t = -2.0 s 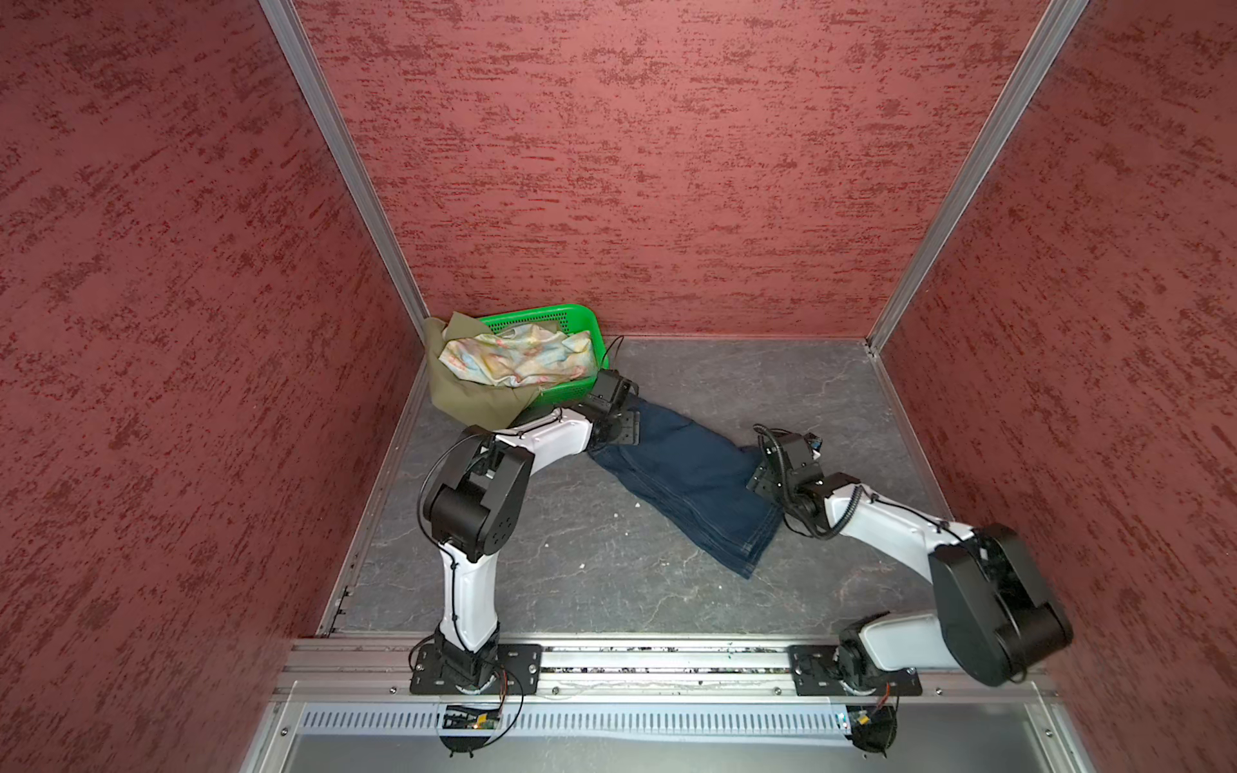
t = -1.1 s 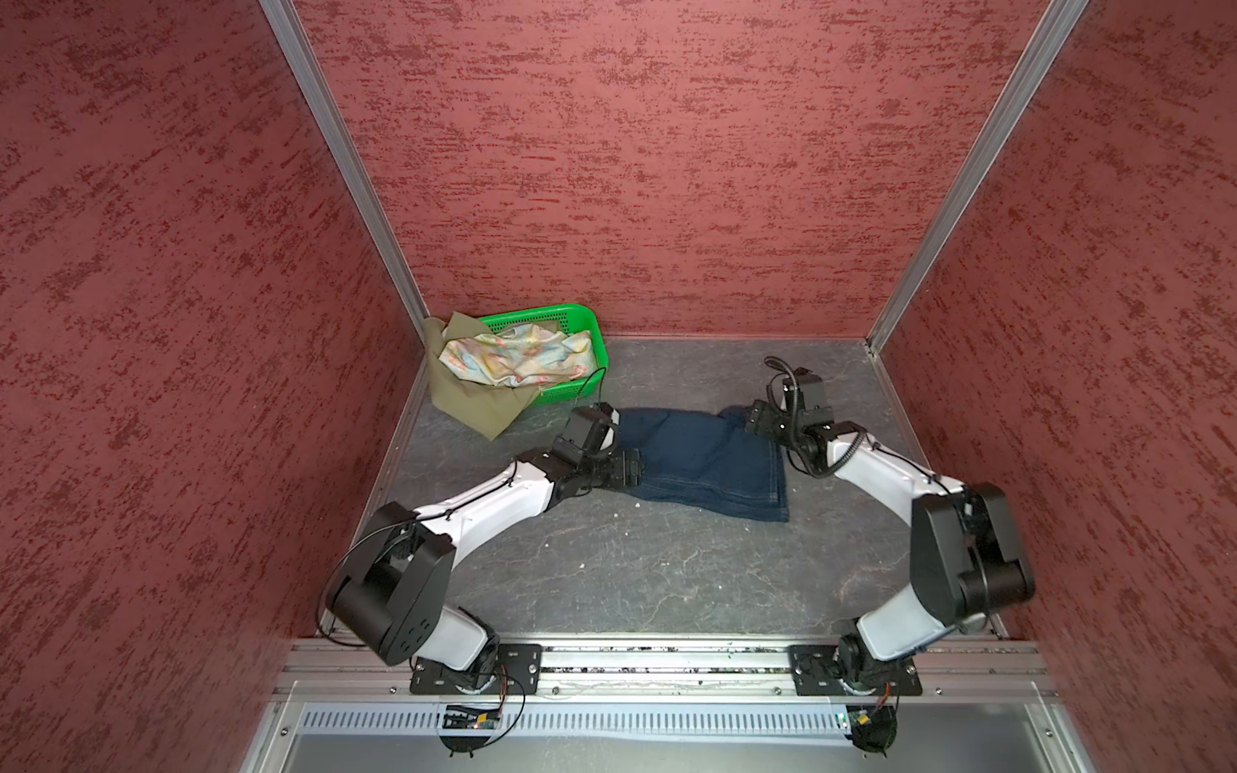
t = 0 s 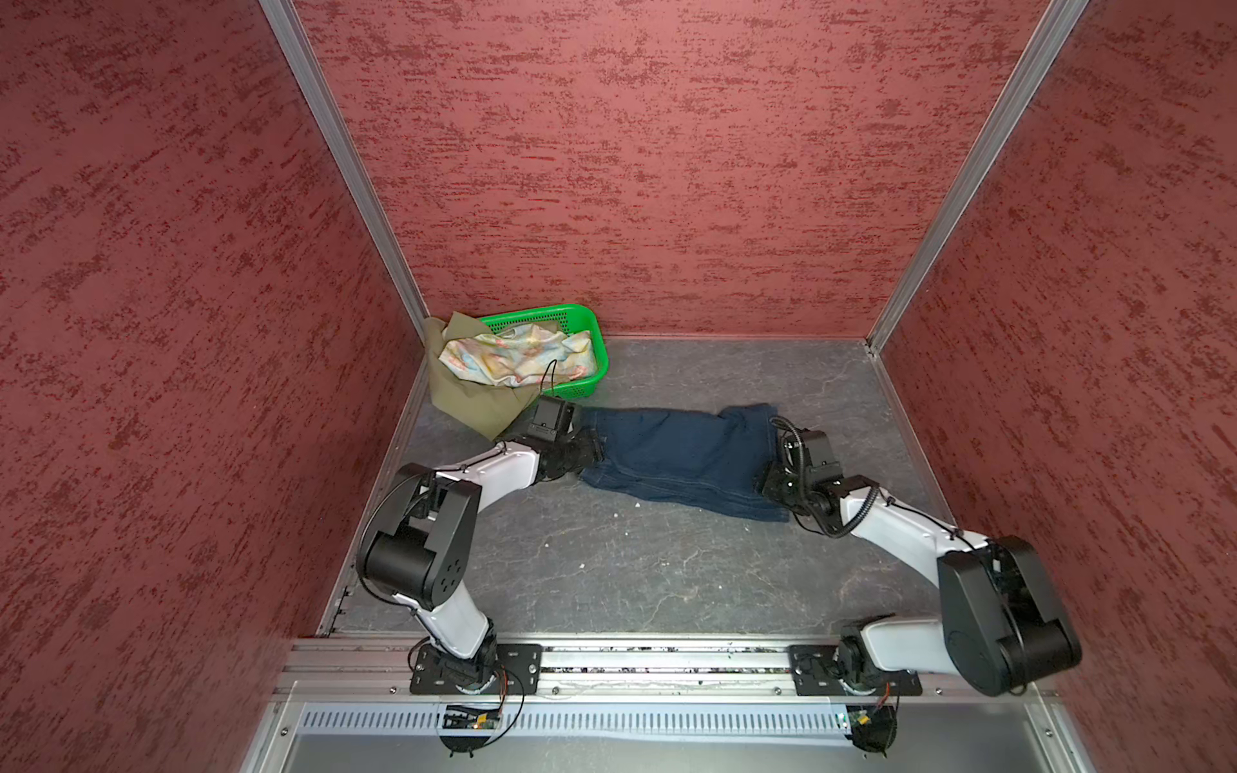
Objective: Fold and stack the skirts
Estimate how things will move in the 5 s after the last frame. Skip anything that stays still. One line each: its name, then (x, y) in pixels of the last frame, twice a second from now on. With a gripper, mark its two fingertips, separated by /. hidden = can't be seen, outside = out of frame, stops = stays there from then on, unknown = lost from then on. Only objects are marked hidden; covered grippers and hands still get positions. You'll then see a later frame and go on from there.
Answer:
robot's left gripper: (574, 459)/(603, 448) (578, 454)/(598, 446) (591, 431)/(594, 431) (592, 416)/(594, 415) (582, 458)/(584, 457) (564, 477)/(595, 469) (550, 456)/(594, 450) (560, 466)/(602, 459) (575, 461)/(596, 457) (583, 459)/(599, 456) (563, 459)/(602, 451)
robot's right gripper: (753, 479)/(776, 491) (751, 482)/(761, 487) (753, 476)/(756, 477) (765, 443)/(767, 444) (778, 469)/(780, 470) (761, 482)/(795, 496) (756, 452)/(796, 469) (754, 446)/(793, 463) (756, 466)/(792, 486) (746, 464)/(771, 479) (760, 472)/(762, 473)

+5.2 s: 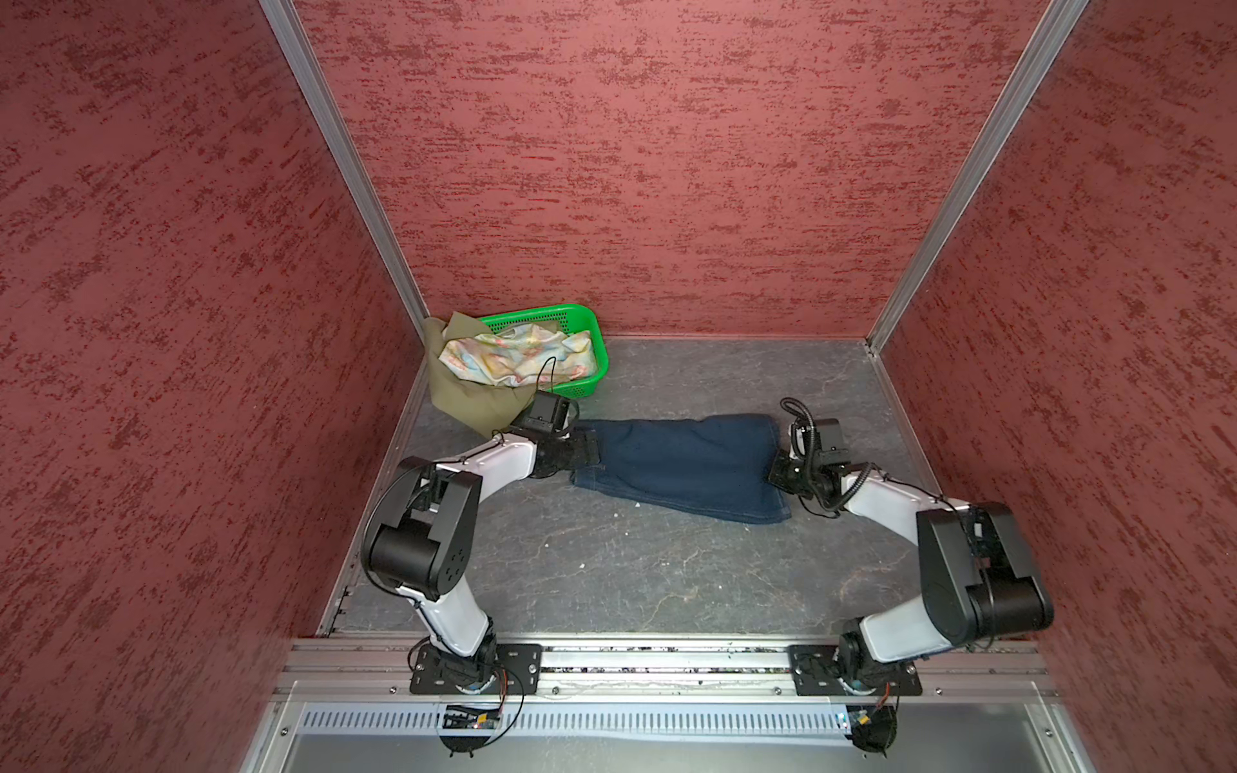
robot's left gripper: (560, 461)/(599, 451) (606, 462)/(611, 461) (622, 470)/(626, 470) (621, 474)/(625, 473) (622, 475)/(626, 474) (632, 482)/(636, 481) stops
robot's right gripper: (765, 470)/(766, 471) (777, 441)/(779, 441) (731, 427)/(733, 428) (649, 443)/(676, 446) (666, 427)/(695, 432) (657, 461)/(689, 463) (654, 476)/(683, 475) (670, 472)/(671, 472) (663, 460)/(663, 460) (643, 478)/(664, 478) (657, 477)/(659, 477)

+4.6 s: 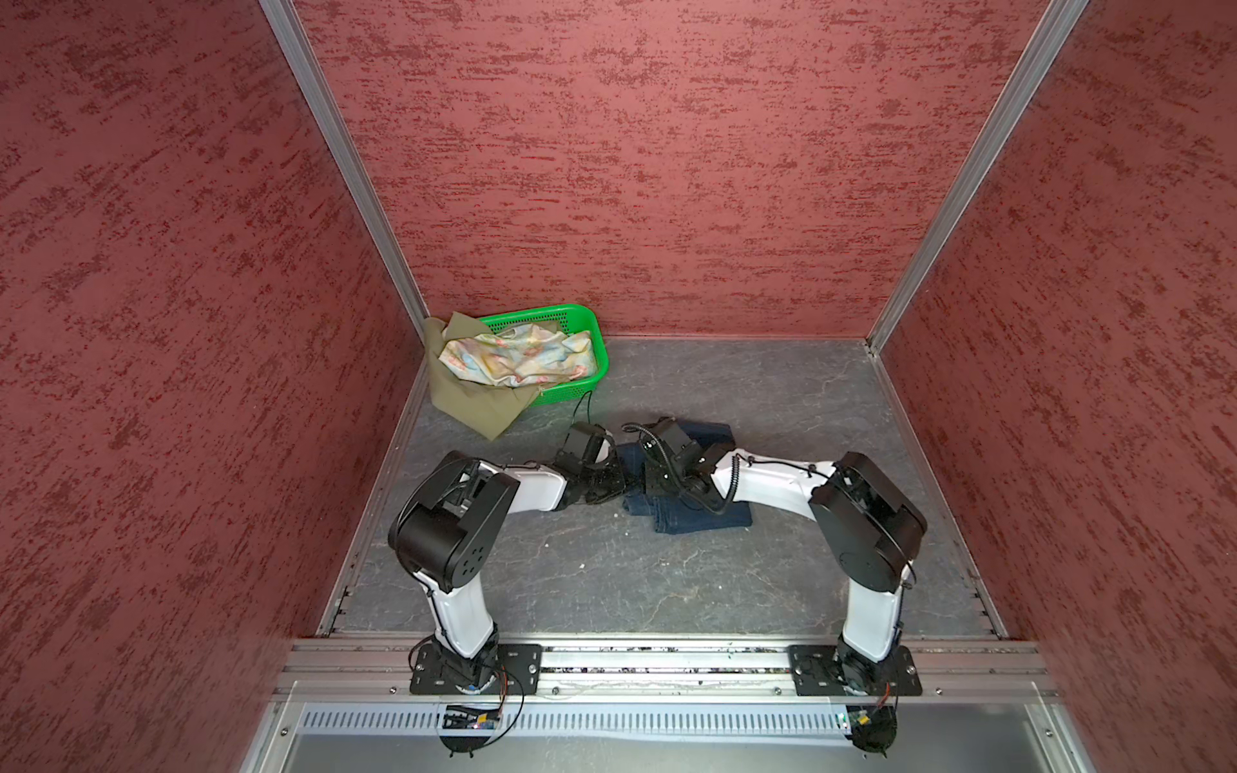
robot's left gripper: (633, 484)/(637, 482) (633, 483)/(636, 482) (634, 483)/(637, 481) (634, 483)/(637, 481) (629, 480)/(632, 478) (629, 480)/(633, 478) (598, 447)/(629, 440) (598, 465)/(623, 460) (614, 466)/(618, 465) stops
robot's right gripper: (641, 480)/(664, 480) (658, 476)/(660, 476) (655, 460)/(656, 460) (632, 469)/(633, 469) (622, 468)/(637, 471) (652, 416)/(677, 426) (708, 420)/(735, 430) (664, 437)/(694, 440) (638, 463)/(664, 462) (647, 460)/(650, 460) (635, 448)/(637, 448)

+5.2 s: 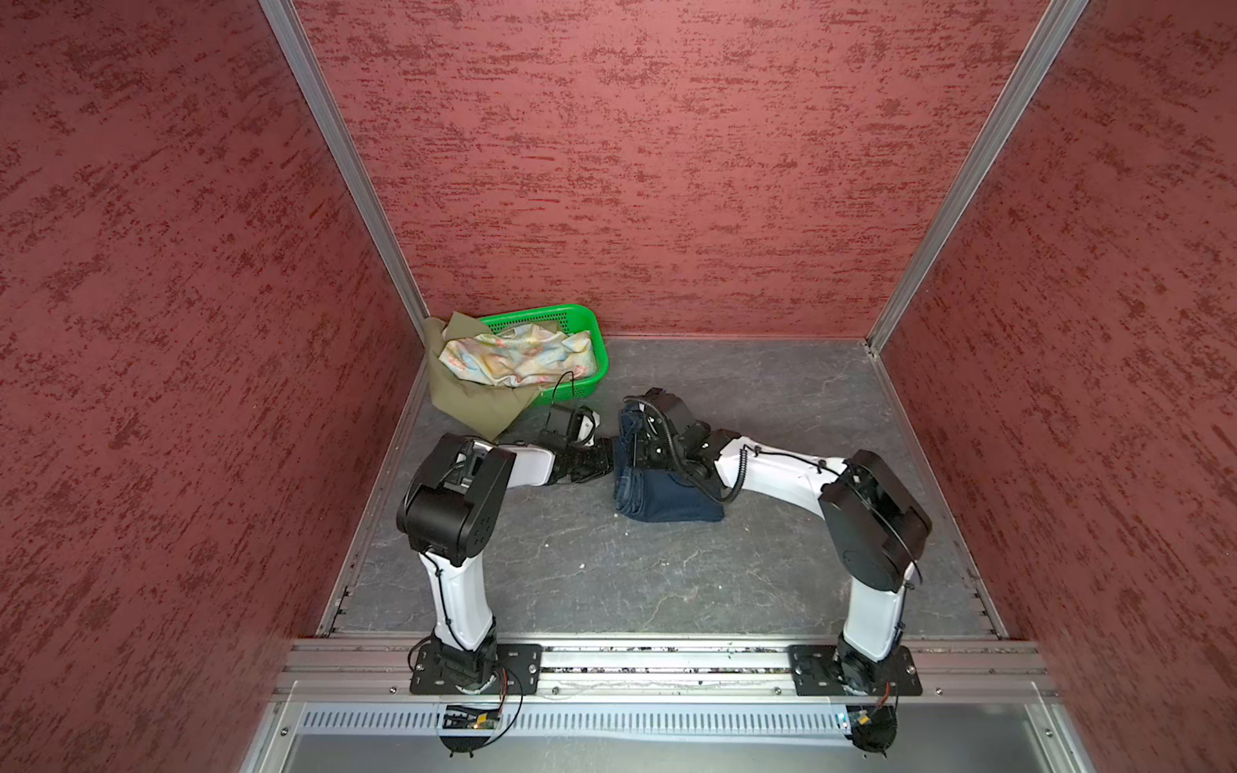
dark blue denim skirt: (667, 472) (665, 475) (665, 475) (665, 475) (665, 475) (666, 475) (667, 475) (665, 472) (662, 467) (658, 463) (720, 426)
robot's left gripper: (620, 463)/(620, 463) (617, 463)/(617, 462) (581, 449)/(597, 441) (655, 456)/(664, 458) (678, 485)/(686, 488) (682, 492)/(683, 492) (682, 492)/(683, 492) (659, 458)/(671, 458) (639, 450)/(646, 448) (644, 442)/(649, 441) (637, 406)/(650, 404)
robot's right gripper: (626, 450)/(628, 450) (608, 459)/(628, 462) (618, 440)/(644, 447) (691, 400)/(713, 416) (684, 419)/(705, 435) (681, 417)/(699, 435) (682, 395)/(703, 411) (701, 416)/(732, 429) (679, 433)/(708, 442) (685, 431)/(687, 432) (753, 415)/(756, 418)

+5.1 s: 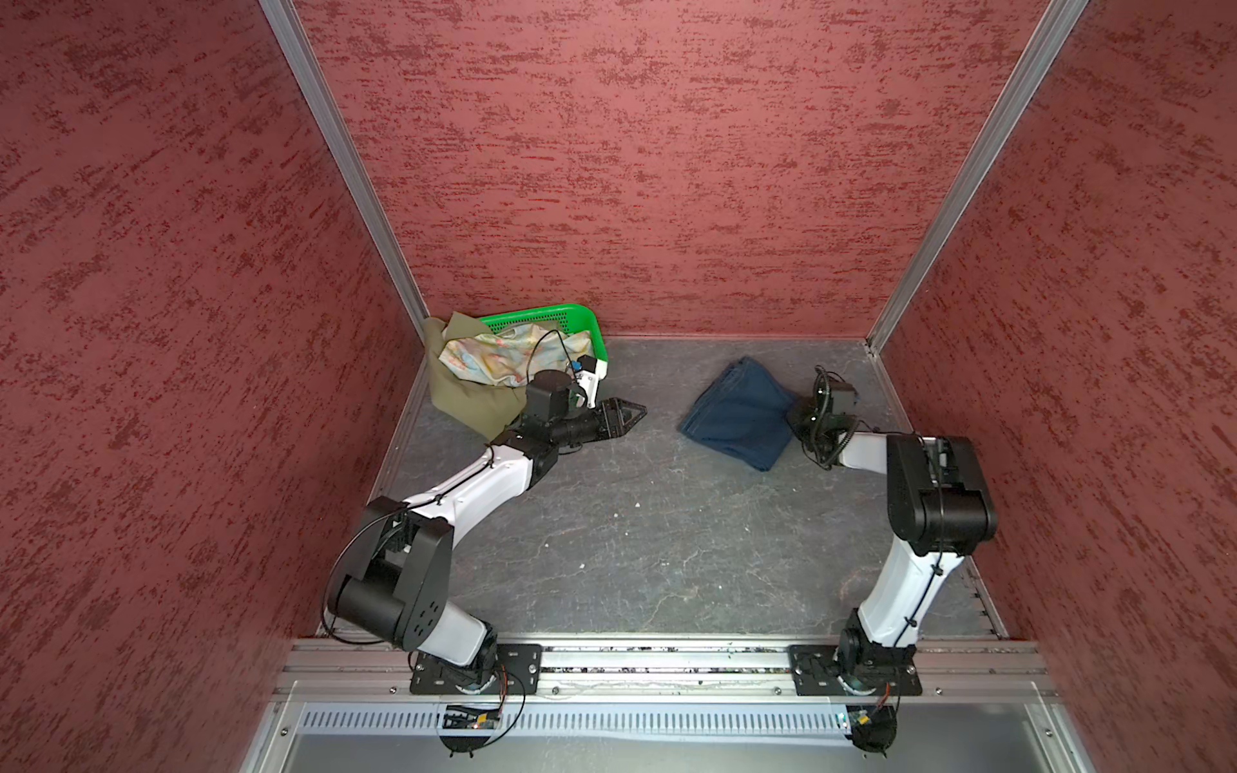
dark blue denim skirt: (742, 414) (787, 391) (803, 383) stops
pastel floral skirt: (518, 356) (518, 356) (518, 356) (518, 356) (522, 356) (531, 338) (565, 332) (660, 374) (640, 506) (638, 502) (634, 498)
robot's left gripper: (631, 413)/(645, 410) (594, 407)/(615, 399) (502, 388)/(537, 362) (452, 363)/(485, 337) (472, 369)/(505, 354) (507, 348)/(508, 347) (520, 240)/(521, 240) (616, 308)/(616, 308) (592, 439)/(627, 427) (548, 468)/(593, 456) (531, 507)/(577, 492)
robot's right gripper: (790, 411)/(792, 415) (844, 416)/(843, 421) (848, 385)/(852, 425) (762, 399)/(791, 423) (726, 380)/(758, 391) (736, 371)/(771, 381) (775, 356)/(809, 373) (811, 358)/(846, 381) (785, 403)/(821, 425) (710, 462)/(750, 466) (688, 533)/(723, 533)

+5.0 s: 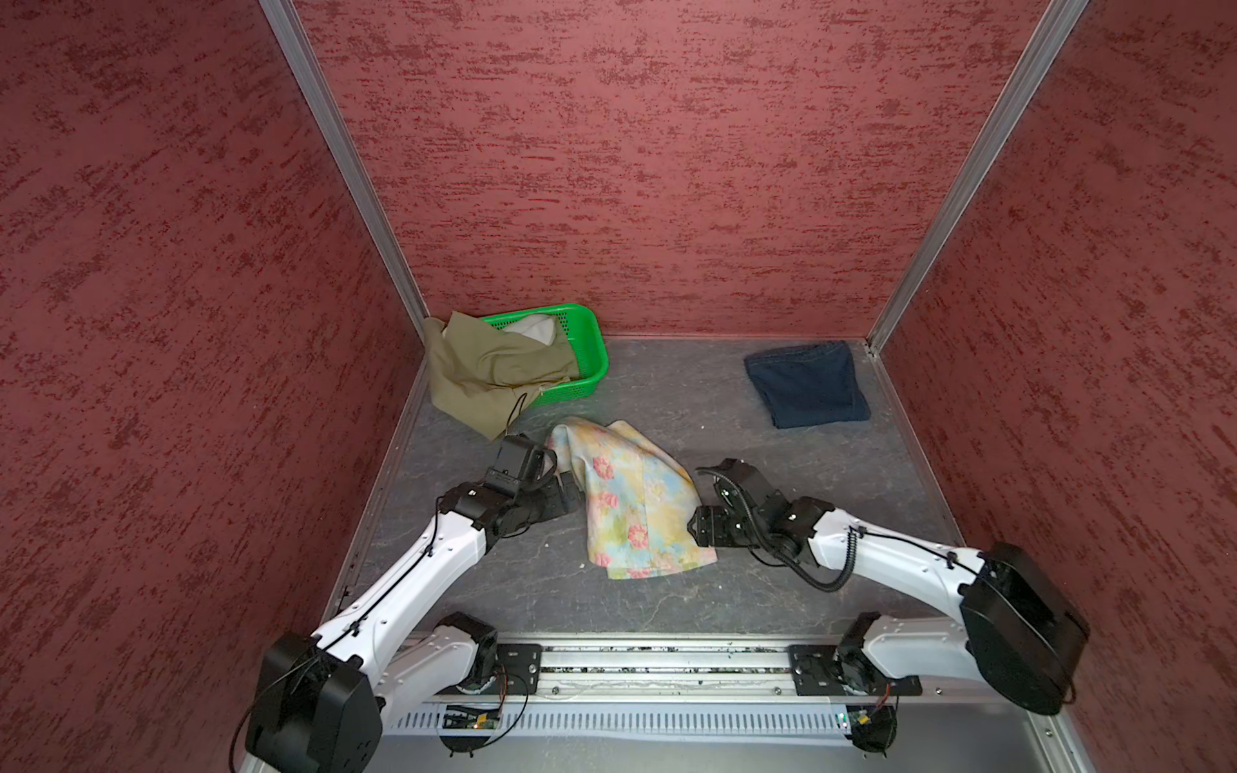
pastel floral skirt: (634, 499) (627, 485) (660, 460) (707, 428) (692, 406) (702, 388) (695, 413) (693, 448) (692, 483) (687, 470) (686, 470)
robot's left gripper: (531, 507)/(577, 492) (532, 501)/(577, 486) (541, 482)/(585, 471) (577, 485)/(618, 486) (634, 512)/(677, 527) (631, 471)/(633, 471) (578, 395)/(579, 395) (558, 429)/(559, 429) (577, 416)/(609, 415) (569, 455)/(617, 454) (570, 532)/(618, 530)
robot's right gripper: (689, 527)/(724, 528) (698, 524)/(699, 524) (684, 366)/(684, 366) (707, 266)/(708, 266) (726, 266)/(727, 266) (734, 266)/(735, 266) (780, 271)/(781, 272) (821, 351)/(822, 351) (772, 375)/(798, 387) (777, 420)/(820, 442) (776, 491)/(803, 505)

